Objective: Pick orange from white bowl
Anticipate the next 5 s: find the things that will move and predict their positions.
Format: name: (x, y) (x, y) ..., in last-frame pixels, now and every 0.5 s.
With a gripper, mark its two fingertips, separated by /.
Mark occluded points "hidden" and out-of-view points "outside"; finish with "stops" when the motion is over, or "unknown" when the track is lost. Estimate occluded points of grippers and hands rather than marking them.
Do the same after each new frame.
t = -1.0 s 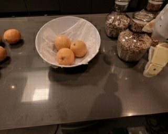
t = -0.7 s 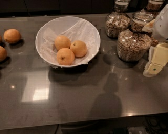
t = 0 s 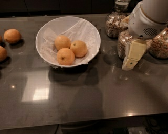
robot gripper: (124, 69)/(121, 24) (113, 63)/(108, 19) (109, 61)/(104, 18) (100, 56)/(95, 16) (93, 54)/(88, 15) (91, 52)/(86, 15) (90, 52)/(85, 15) (85, 54)/(82, 20) (83, 54)/(80, 24) (81, 52)/(79, 29) (80, 53)/(78, 32)

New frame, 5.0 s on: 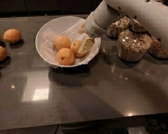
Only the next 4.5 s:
orange: (78, 48) (78, 48) (78, 48) (78, 48) (78, 48) (78, 48) (79, 48) (79, 47) (79, 44) (83, 34)
orange: (63, 43) (63, 43) (63, 43) (63, 43) (63, 43) (63, 43) (63, 44) (65, 44) (66, 44) (66, 44)
robot gripper: (80, 53)/(78, 32) (78, 56)/(77, 35) (78, 59)/(76, 37) (78, 59)/(76, 39) (77, 57)/(76, 41) (77, 57)/(76, 41) (78, 57)/(77, 41) (78, 56)/(77, 39) (79, 53)/(78, 36) (83, 44)/(81, 25)

